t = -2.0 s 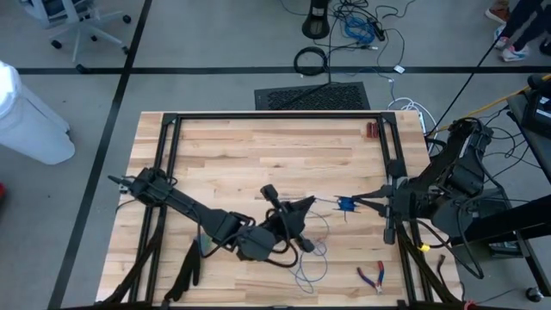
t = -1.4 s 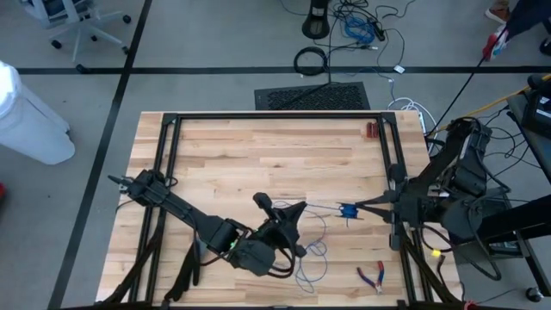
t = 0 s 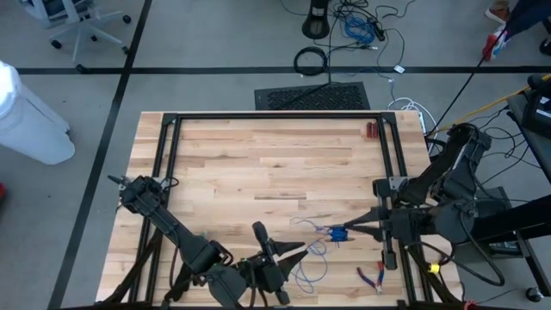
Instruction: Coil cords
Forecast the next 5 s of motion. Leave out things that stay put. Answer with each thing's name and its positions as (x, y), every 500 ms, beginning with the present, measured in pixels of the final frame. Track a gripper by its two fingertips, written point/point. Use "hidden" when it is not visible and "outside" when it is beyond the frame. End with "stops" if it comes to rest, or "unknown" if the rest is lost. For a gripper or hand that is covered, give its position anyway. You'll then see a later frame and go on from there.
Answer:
spool of blue wire: (338, 234) (332, 244) (330, 245) (328, 245) (329, 247) (330, 248) (330, 247) (320, 239) (316, 240) (315, 244) (313, 247)
robot's left gripper: (305, 244)/(307, 252) (313, 249)/(315, 258) (318, 254)/(319, 263) (315, 254)/(317, 263) (317, 247)/(319, 256) (320, 247)/(321, 255) (321, 250)/(321, 250) (313, 246)/(313, 246) (303, 252)/(303, 252) stops
robot's right gripper: (343, 226)/(343, 226) (338, 238)/(338, 238) (335, 237)/(335, 237) (333, 236)/(333, 236) (334, 240)/(334, 240) (334, 240)/(334, 240) (334, 240)/(334, 240) (335, 236)/(335, 231) (338, 244)/(337, 237) (326, 245)/(325, 238) (323, 242)/(322, 238)

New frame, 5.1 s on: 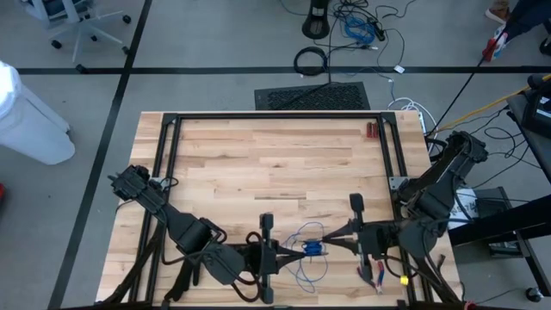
spool of blue wire: (313, 248) (312, 244) (312, 240) (312, 237) (316, 236) (320, 235) (320, 226) (319, 215) (311, 200) (303, 200) (299, 204)
robot's left gripper: (304, 255)/(304, 255) (304, 250)/(304, 255) (292, 246)/(294, 254) (295, 246)/(297, 253) (298, 238)/(301, 245) (296, 224)/(304, 236) (294, 225)/(298, 230) (305, 215)/(305, 215) (317, 212)/(317, 212) (317, 223)/(318, 223) (302, 224)/(302, 224)
robot's right gripper: (322, 239)/(322, 238) (320, 239)/(320, 239) (320, 236)/(320, 236) (324, 228)/(324, 228) (331, 226)/(331, 226) (331, 226)/(331, 226) (331, 225)/(331, 225) (331, 213)/(331, 213) (325, 195)/(325, 195) (315, 194)/(315, 194) (313, 198)/(313, 198)

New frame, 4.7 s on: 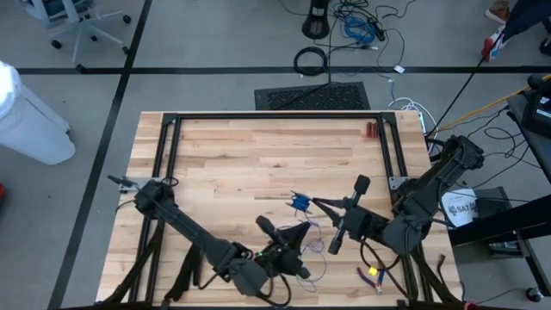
spool of blue wire: (300, 202) (299, 206) (297, 209) (293, 212) (292, 212) (293, 207) (294, 202) (295, 200) (293, 211) (295, 221) (299, 230)
thin blue cord: (307, 249) (304, 252) (301, 254) (301, 256) (301, 257) (301, 255) (301, 253) (300, 252) (299, 255) (298, 257) (298, 260)
robot's left gripper: (309, 222)/(309, 222) (301, 225)/(301, 225) (296, 219)/(297, 219) (289, 217)/(289, 218) (298, 226)/(298, 226) (306, 235)/(306, 235) (312, 238)/(312, 238) (314, 237)/(314, 237) (309, 229)/(309, 229) (287, 224)/(287, 224) (284, 222)/(284, 222)
robot's right gripper: (313, 198)/(313, 198) (311, 202)/(311, 202) (310, 202)/(310, 202) (303, 209)/(303, 209) (303, 206)/(303, 206) (305, 202)/(305, 202) (306, 199)/(306, 199) (307, 195)/(307, 195) (304, 207)/(304, 207) (303, 217)/(303, 217) (308, 229)/(308, 229)

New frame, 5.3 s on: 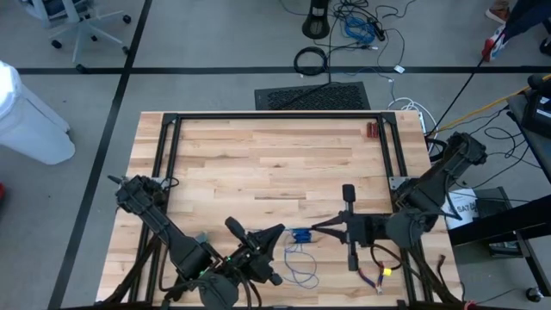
spool of blue wire: (301, 235) (319, 232) (323, 233) (324, 234) (324, 236) (325, 239) (322, 242) (314, 247) (304, 254) (304, 250) (305, 245)
robot's left gripper: (283, 225)/(283, 225) (286, 231)/(286, 231) (293, 240)/(294, 243) (296, 245)/(299, 254) (307, 238)/(310, 248) (315, 243)/(317, 253) (318, 246)/(318, 248) (305, 252)/(305, 252) (299, 258)/(299, 258) (300, 255)/(300, 255) (300, 251)/(300, 252)
robot's right gripper: (312, 228)/(312, 228) (330, 225)/(330, 225) (334, 226)/(334, 226) (334, 226)/(334, 226) (334, 229)/(334, 229) (334, 229)/(334, 229) (333, 233)/(333, 233) (335, 245)/(334, 238) (323, 253)/(321, 243) (313, 242)/(312, 232) (311, 237)/(311, 236)

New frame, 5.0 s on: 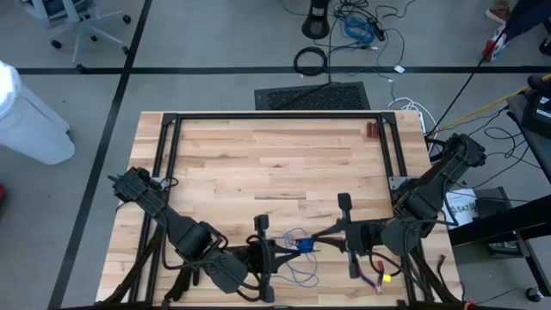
spool of blue wire: (305, 245) (310, 243) (326, 237) (343, 239) (348, 237) (350, 230) stops
thin blue cord: (296, 257) (297, 258) (301, 259) (306, 259) (308, 256) (309, 252) (309, 252) (309, 251) stops
robot's left gripper: (300, 251)/(300, 252) (297, 255)/(298, 264) (294, 251)/(296, 262) (306, 239)/(308, 249) (305, 239)/(305, 247) (304, 242)/(307, 252) (327, 254)/(330, 262) (320, 235)/(325, 242) (331, 235)/(335, 242) (331, 246)/(334, 254) (332, 248)/(336, 257)
robot's right gripper: (311, 237)/(311, 236) (314, 237)/(314, 237) (337, 228)/(337, 228) (353, 229)/(353, 229) (360, 236)/(360, 236) (360, 223)/(360, 223) stops

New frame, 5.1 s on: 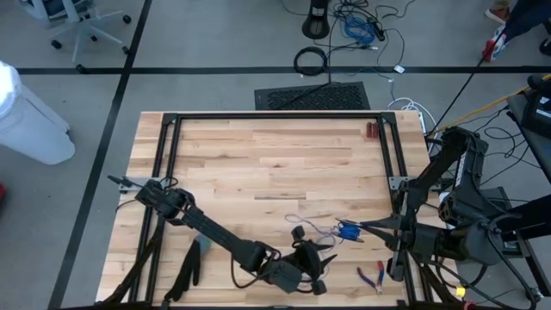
spool of blue wire: (349, 231) (349, 231) (349, 232) (349, 232) (351, 232) (355, 234) (359, 235) (358, 234) (354, 230) (350, 234) (346, 240)
thin blue cord: (312, 248) (312, 248) (312, 247) (313, 244) (309, 238) (300, 233) (290, 228) (289, 230) (292, 237) (294, 241) (295, 244)
robot's left gripper: (332, 247)/(336, 256) (334, 246)/(337, 255) (334, 242)/(337, 250) (334, 244)/(335, 245) (313, 237)/(313, 237) (278, 217)/(278, 217) (270, 214)/(270, 214) (264, 219)/(266, 223) (270, 226)/(275, 236) (312, 243)/(316, 256) (328, 250)/(330, 264)
robot's right gripper: (360, 224)/(360, 224) (360, 224)/(360, 224) (359, 224)/(359, 224) (359, 224)/(359, 224) (364, 230)/(364, 230) (369, 233)/(369, 233) (368, 232)/(368, 231) (364, 227)/(364, 227) (360, 224)/(360, 224) (352, 231)/(352, 231) (350, 235)/(350, 235)

